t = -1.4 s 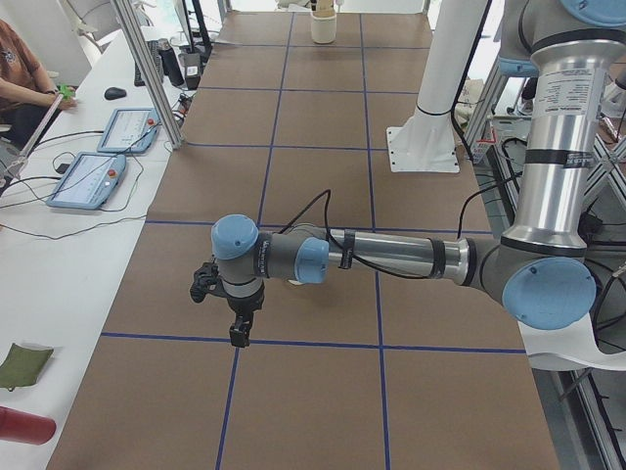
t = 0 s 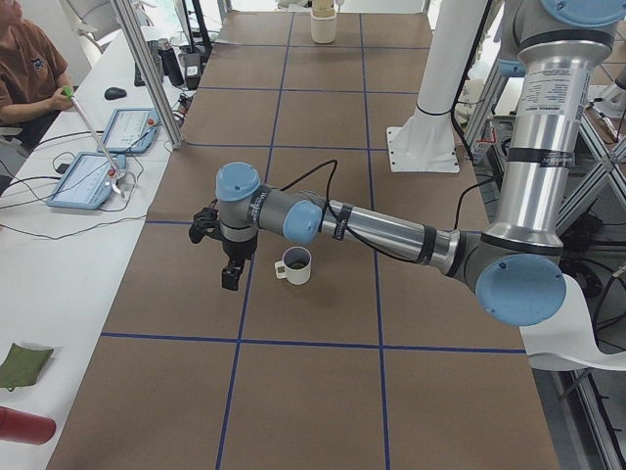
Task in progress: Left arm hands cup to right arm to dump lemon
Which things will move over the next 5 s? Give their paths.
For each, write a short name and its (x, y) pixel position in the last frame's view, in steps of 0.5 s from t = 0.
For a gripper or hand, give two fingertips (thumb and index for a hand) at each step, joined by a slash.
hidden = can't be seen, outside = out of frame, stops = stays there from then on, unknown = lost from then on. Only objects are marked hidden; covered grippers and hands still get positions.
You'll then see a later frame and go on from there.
white mug: (295, 266) (295, 266) (295, 266) (295, 266) (295, 266) (291, 260) (279, 246) (268, 229) (252, 191) (244, 161) (249, 143)
reacher stick with green handle: (95, 139) (99, 138) (104, 136) stops
hand on the right: (63, 88)/(70, 92) (64, 87)/(72, 91) (66, 87)/(73, 91) (68, 86)/(75, 90) (73, 86)/(78, 89) (75, 86)/(80, 89) stops
robot's left gripper: (234, 289)/(247, 261) (258, 281)/(263, 253) (279, 281)/(281, 253) (290, 281)/(292, 254) (294, 284)/(295, 260) (296, 280)/(296, 270) (297, 270)/(297, 269) (270, 236)/(270, 235) (250, 192)/(250, 192) (248, 166)/(248, 165) (253, 144)/(253, 143)
robot's right gripper: (312, 9)/(312, 2) (309, 9)/(309, 2) (309, 10)/(308, 3) (309, 10)/(308, 4) (309, 10)/(308, 4) (309, 10)/(308, 4) (306, 7)/(305, 1) (292, 2)/outside (275, 22)/(270, 12) (272, 46)/(265, 38) (287, 74)/(275, 66)

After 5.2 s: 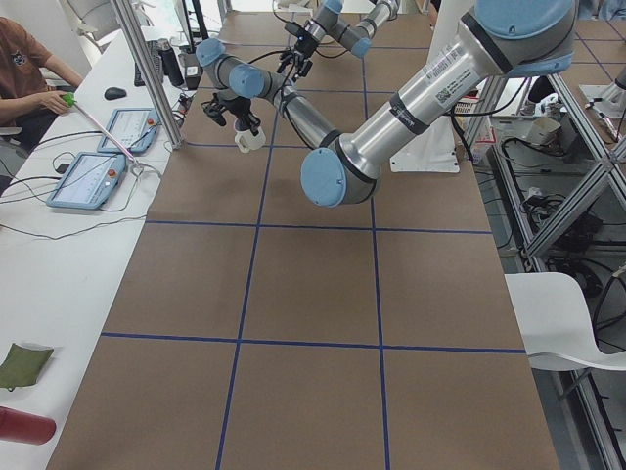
white mug: (250, 137) (259, 127) (267, 117) (275, 107) (281, 105) (285, 102) (287, 101) (288, 100) (289, 100) (289, 100) (288, 94)
hand on the left: (64, 94)/(68, 106) (60, 95)/(64, 105) (57, 95)/(60, 104) (54, 96)/(56, 104) (57, 101)/(60, 108) (58, 105)/(59, 112) (57, 107)/(59, 114) (57, 109)/(59, 115) (58, 106)/(60, 113) stops
robot's left gripper: (256, 135)/(256, 135) (265, 117)/(265, 116) (275, 107)/(274, 106) (283, 106)/(282, 106) (287, 105)/(287, 104) (290, 102)/(290, 102) (294, 98)/(293, 98) (294, 98)/(294, 97) (295, 98)/(294, 97) (298, 101)/(291, 90) (285, 101)/(273, 84)
robot's right gripper: (291, 84)/(279, 74) (295, 97)/(283, 87) (297, 102)/(285, 91) stops

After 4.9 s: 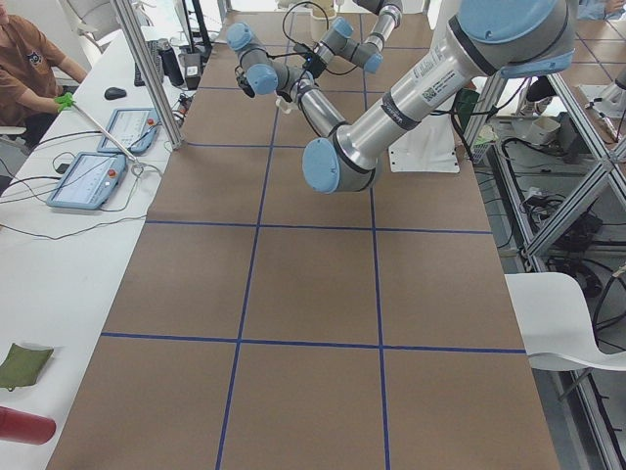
white mug: (289, 100) (288, 72) (286, 44) (288, 19) (309, 11) (314, 9) (318, 6) (322, 5) stops
robot's left gripper: (290, 101)/(279, 85) (262, 113)/(251, 95) (253, 133)/(243, 114) (256, 133)/(246, 115) (257, 131)/(247, 112) (258, 128)/(250, 109) (259, 126)/(251, 106) (259, 125)/(251, 105) (259, 122)/(251, 103) stops
robot's right gripper: (295, 103)/(285, 94) (283, 89)/(276, 79) (273, 51)/(270, 41) (293, 28)/(290, 19) (309, 19)/(307, 11) (320, 13)/(319, 11) (323, 6)/(323, 9) (322, 4)/(324, 12) outside/(323, 12) outside/(324, 11) outside/(323, 9)

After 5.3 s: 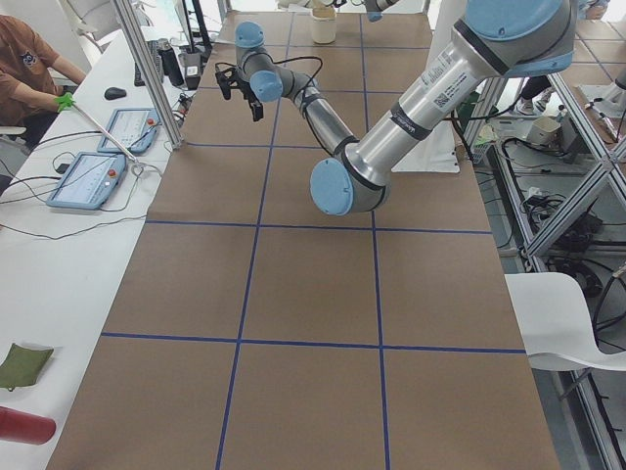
white mug: (323, 1) (323, 2) (323, 2) (323, 3) (323, 3) (322, 2) (322, 2) (322, 1) (322, 1) (322, 2) (305, 5)
hand on the left: (60, 100)/(62, 109) (55, 103)/(59, 110) (50, 105)/(56, 112) (44, 110)/(50, 116) (27, 126)/(29, 135) (36, 116)/(42, 125) (47, 106)/(56, 114) (52, 107)/(59, 113) stops
hand on the right: (81, 80)/(86, 84) (79, 79)/(85, 82) (76, 78)/(83, 80) (74, 78)/(82, 79) (71, 82)/(79, 82) (73, 82)/(82, 80) (75, 82)/(85, 78) (72, 87)/(80, 85) stops
robot's right gripper: outside/(326, 7) outside/(328, 2) outside outside outside outside outside/(331, 3) outside/(330, 5) outside/(319, 0) outside outside

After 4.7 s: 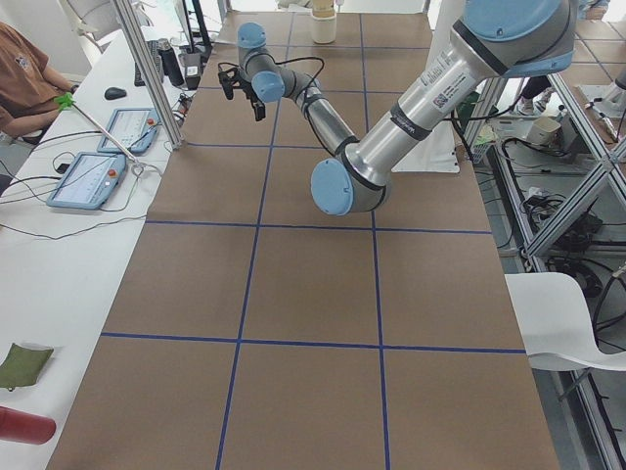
white mug: (322, 3) (289, 7) (257, 11) hidden hidden hidden hidden hidden hidden hidden hidden
robot's left gripper: (258, 120)/(250, 100) (259, 120)/(251, 100) (268, 119)/(260, 99) (274, 108)/(266, 88) (276, 97)/(268, 76) (278, 90)/(270, 69) (276, 89)/(268, 67) (276, 86)/(268, 64) (279, 88)/(271, 66) (283, 88)/(277, 70) (284, 87)/(279, 74)
robot's right gripper: outside (266, 0)/outside (259, 30)/(257, 15) (268, 59)/(265, 42) (278, 73)/(276, 55) (281, 76)/(278, 58) (281, 80)/(279, 61) stops

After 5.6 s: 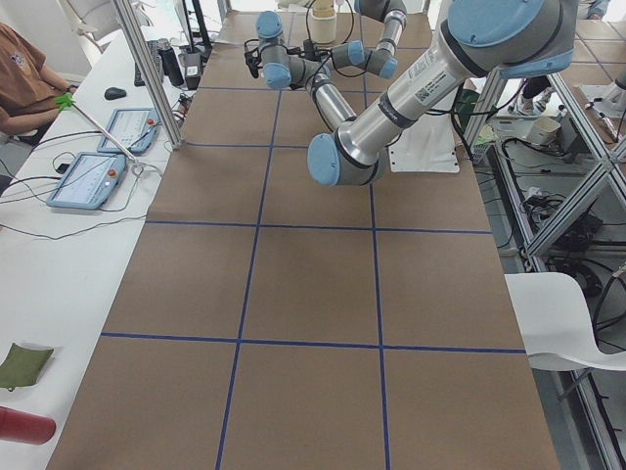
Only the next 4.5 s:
white mug: hidden hidden hidden hidden hidden hidden hidden (187, 153) (201, 176) (229, 220)
robot's left gripper: (283, 85)/(280, 77) (283, 84)/(281, 78) (283, 83)/(281, 77) (282, 80)/(282, 79) (280, 80)/(279, 79) (256, 80)/(256, 79) (221, 105)/(221, 105) (194, 134)/(193, 133) (197, 184)/(197, 183) (227, 226)/(227, 225)
robot's right gripper: (279, 84)/(276, 64) (279, 83)/(276, 64) (279, 83)/(276, 64) (279, 84)/(277, 64) (280, 84)/(277, 63) (279, 84)/(277, 63) (269, 79)/(266, 60) (249, 57)/(247, 44) (248, 44)/(247, 37) (255, 31)/(256, 27)

